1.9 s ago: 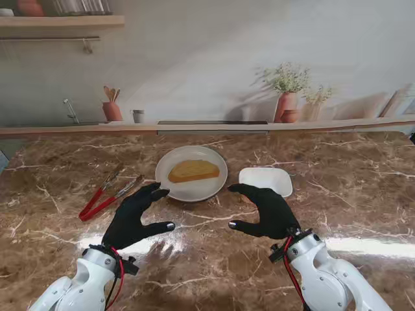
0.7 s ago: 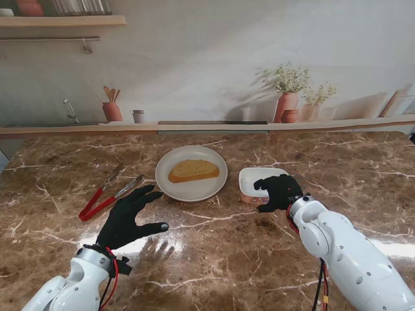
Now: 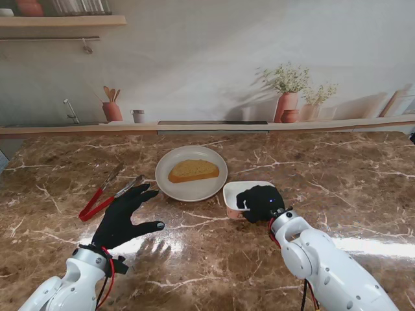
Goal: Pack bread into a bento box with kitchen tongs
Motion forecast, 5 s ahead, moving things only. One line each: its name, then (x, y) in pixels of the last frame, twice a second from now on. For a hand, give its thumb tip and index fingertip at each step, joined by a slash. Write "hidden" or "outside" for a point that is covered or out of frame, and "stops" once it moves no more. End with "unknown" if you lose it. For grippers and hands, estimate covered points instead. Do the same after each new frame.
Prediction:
white bento box: (250, 200) (215, 226) (194, 236) stops
left hand: (163, 225)/(158, 192) (162, 227)/(157, 193) (159, 229)/(154, 195) (157, 229)/(151, 195) (154, 228)/(148, 195) (143, 221)/(137, 190) (118, 211)/(105, 184) (104, 204)/(88, 181) (107, 205)/(90, 185) (109, 207)/(92, 187) (114, 209)/(99, 186)
right hand: (244, 214)/(240, 206) (207, 245)/(204, 238) (185, 257)/(181, 249) (177, 261)/(178, 248) (179, 249)/(182, 226) (220, 226)/(223, 195) (227, 224)/(231, 195) (231, 222)/(236, 195) (235, 222)/(241, 195) (237, 221)/(244, 194) (238, 221)/(244, 196)

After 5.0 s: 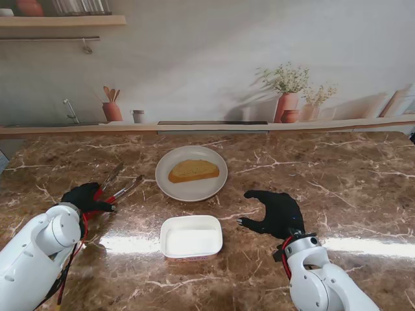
red-handled metal tongs: (108, 194) (108, 194) (106, 192) (102, 189) (103, 184) (123, 175) (144, 169) (152, 169) stops
left hand: (114, 209)/(99, 186) (116, 206)/(102, 184) (112, 202)/(103, 183) (104, 201)/(100, 181) (102, 196)/(101, 175) (119, 185)/(122, 165) (140, 178)/(146, 159) (148, 178)/(154, 159) stops
right hand: (238, 221)/(244, 196) (238, 222)/(244, 197) (237, 222)/(243, 198) (238, 223)/(245, 199) (239, 223)/(245, 200) (241, 223)/(248, 200) (244, 222)/(251, 199) (245, 222)/(252, 199) (247, 223)/(254, 202) (246, 224)/(254, 204) (246, 225)/(254, 206)

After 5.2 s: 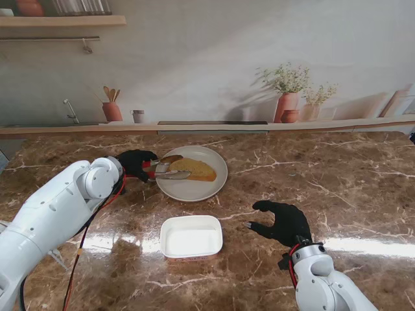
red-handled metal tongs: (154, 169) (154, 170) (154, 171) (155, 170) (155, 171) (154, 171) (154, 168) (149, 171) (138, 190) (134, 204) (137, 208)
slice of bread: (192, 170) (192, 170) (192, 170) (193, 170) (194, 171) (194, 171) (196, 168) (195, 172) (189, 196) (186, 214) (186, 224)
left hand: (151, 179)/(157, 157) (150, 181)/(157, 159) (148, 182)/(156, 161) (150, 183)/(158, 161) (152, 183)/(158, 161) (152, 183)/(156, 161) (152, 180)/(156, 157) (146, 184)/(151, 160) (134, 204)/(142, 178) (128, 218)/(139, 191) (129, 222)/(143, 195)

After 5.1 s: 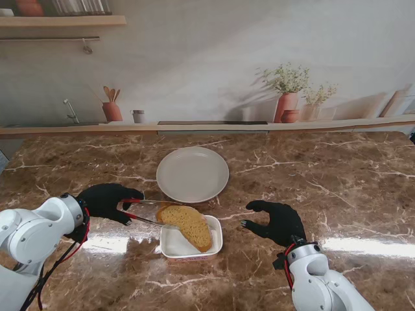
red-handled metal tongs: (138, 209) (137, 210) (137, 210) (137, 211) (132, 205) (122, 198) (103, 215) (98, 221) (102, 223) (104, 226) (104, 227)
left hand: (130, 223)/(143, 196) (127, 224)/(143, 197) (125, 224)/(144, 196) (124, 224)/(146, 195) (122, 220)/(140, 190) (116, 214)/(128, 184) (101, 231)/(106, 201) (100, 236)/(99, 206) (104, 233)/(97, 204) (115, 226)/(106, 194) (138, 219)/(132, 188)
right hand: (242, 223)/(246, 207) (242, 223)/(247, 208) (242, 223)/(247, 208) (243, 222)/(248, 209) (243, 222)/(248, 209) (243, 222)/(248, 208) (243, 221)/(248, 208) (241, 221)/(247, 208) (241, 221)/(246, 208) (241, 221)/(246, 205) (242, 216)/(247, 198)

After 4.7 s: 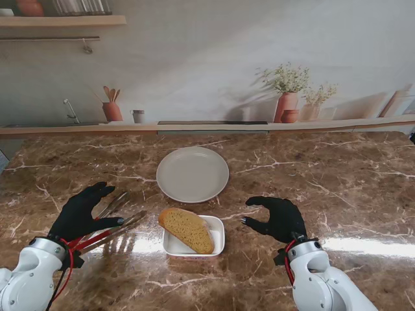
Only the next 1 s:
left hand: (123, 221)/(115, 188) (150, 218)/(146, 188) (160, 213)/(157, 187)
right hand: (242, 220)/(246, 203) (243, 214)/(247, 195) (241, 212)/(244, 190)

